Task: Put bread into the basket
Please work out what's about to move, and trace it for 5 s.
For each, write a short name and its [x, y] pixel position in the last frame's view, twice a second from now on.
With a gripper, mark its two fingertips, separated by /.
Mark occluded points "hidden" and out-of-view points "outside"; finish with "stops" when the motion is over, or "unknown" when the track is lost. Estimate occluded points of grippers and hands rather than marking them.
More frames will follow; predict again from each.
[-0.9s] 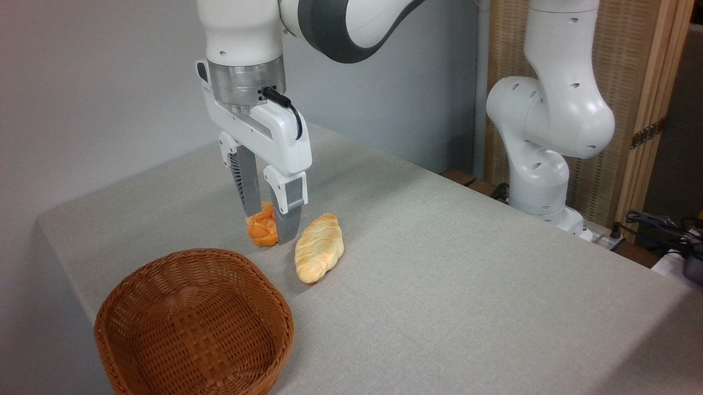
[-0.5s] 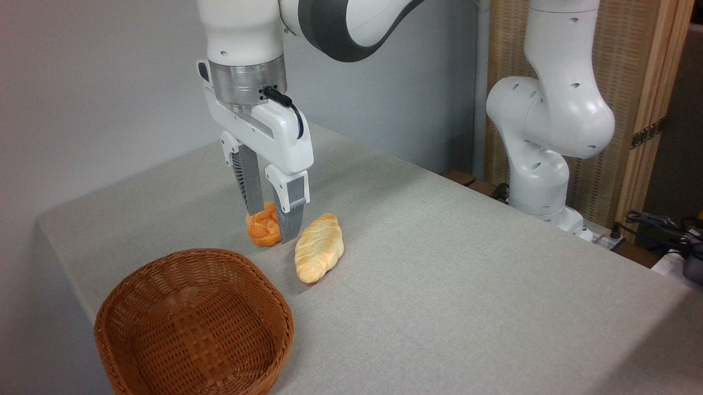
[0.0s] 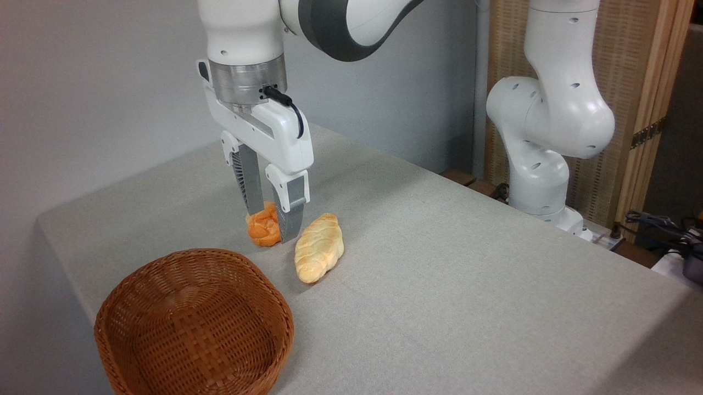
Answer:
robot gripper: [255, 215]/[289, 241] [255, 215]/[289, 241] [255, 215]/[289, 241] [255, 213]/[288, 239] [262, 209]/[289, 233] [263, 210]/[284, 232] [259, 214]/[276, 234] [256, 215]/[269, 235] [254, 213]/[264, 232] stops

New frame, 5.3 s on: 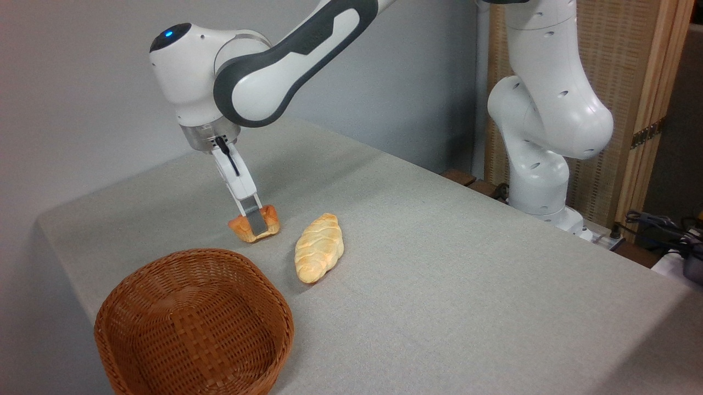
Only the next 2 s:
round orange bread roll: [255, 223] [236, 248] [216, 274] [201, 295] [198, 300]
robot gripper: [254, 219]/[260, 234] [225, 224]/[239, 244] [197, 228]/[217, 253] [183, 229]/[209, 258] [223, 218]/[253, 244]

